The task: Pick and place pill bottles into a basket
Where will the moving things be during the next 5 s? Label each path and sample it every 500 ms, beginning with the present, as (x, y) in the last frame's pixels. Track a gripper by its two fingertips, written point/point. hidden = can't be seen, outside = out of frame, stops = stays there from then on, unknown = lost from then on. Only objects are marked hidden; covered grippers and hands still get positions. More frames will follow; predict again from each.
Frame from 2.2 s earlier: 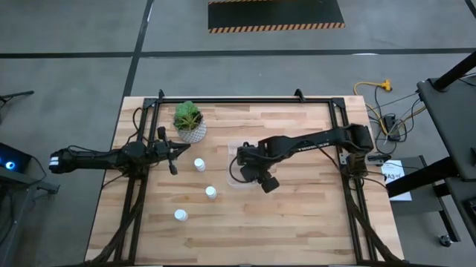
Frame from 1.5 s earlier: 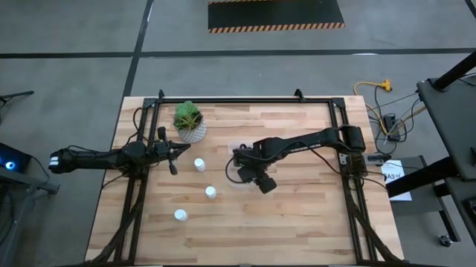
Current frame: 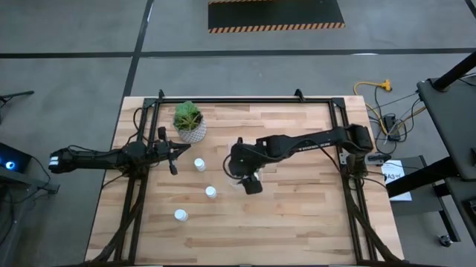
robot's right gripper: (238, 183)/(235, 171) (243, 182)/(239, 170) (269, 166)/(266, 153) (293, 161)/(290, 147) (306, 158)/(304, 144) (312, 158)/(311, 144) (306, 162)/(305, 149) (301, 161)/(301, 148) stops

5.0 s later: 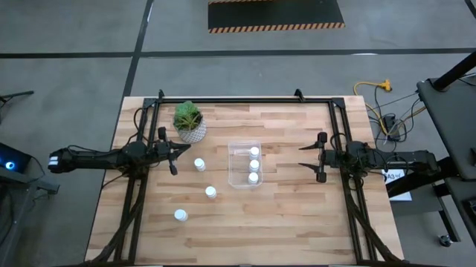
robot's left gripper: (191, 146)/(191, 146) (191, 146)/(191, 146) (189, 142)/(189, 142) (179, 146)/(179, 146) (178, 166)/(178, 167) (203, 186)/(203, 186) (216, 179)/(216, 179) (191, 180)/(191, 180) (177, 196)/(177, 196) (177, 213)/(177, 213) (178, 222)/(178, 222)

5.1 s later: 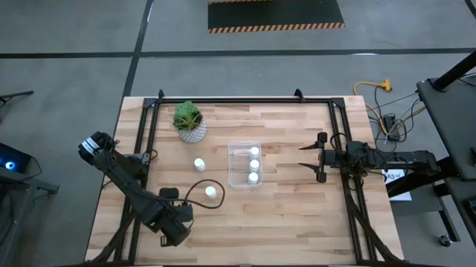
robot's left gripper: (177, 222)/(177, 222) (176, 218)/(176, 218) (178, 216)/(178, 216) (177, 214)/(177, 214) (183, 216)/(180, 220) (186, 211)/(179, 223) (186, 210)/(179, 222) (187, 211)/(180, 223) (186, 212)/(180, 222) (184, 215)/(181, 222) (191, 209)/(188, 216)

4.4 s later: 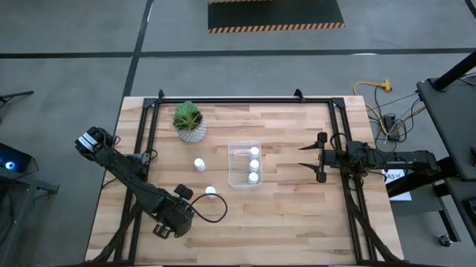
robot's left gripper: (184, 215)/(180, 222) (188, 210)/(185, 217) (198, 198)/(197, 206) (207, 177)/(207, 184) (217, 168)/(216, 175) (232, 162)/(232, 169) (236, 156)/(237, 163) (239, 159)/(239, 166) (240, 166)/(240, 173) (239, 172)/(239, 179) (239, 172)/(240, 180)

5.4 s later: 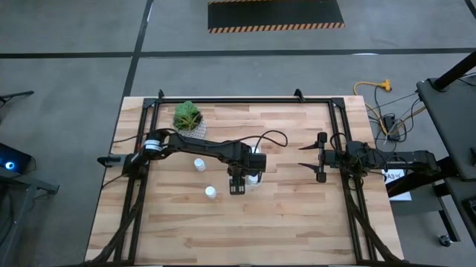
robot's left gripper: (239, 173)/(239, 181) (239, 172)/(239, 180) (237, 169)/(236, 178) (228, 184)/(222, 193) (230, 192)/(225, 202) (232, 192)/(225, 204) (228, 192)/(221, 204) (219, 190)/(213, 201) (221, 189)/(214, 201) (217, 183)/(212, 195) (218, 185)/(212, 196)

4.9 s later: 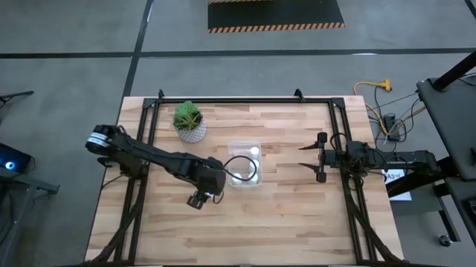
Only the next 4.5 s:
robot's left gripper: (218, 184)/(212, 196) (217, 185)/(212, 197) (216, 187)/(211, 198) (216, 187)/(212, 199) (216, 190)/(214, 196) (217, 189)/(214, 196) (217, 183)/(215, 190) (221, 171)/(219, 178) (224, 160)/(223, 167) (235, 160)/(233, 167)

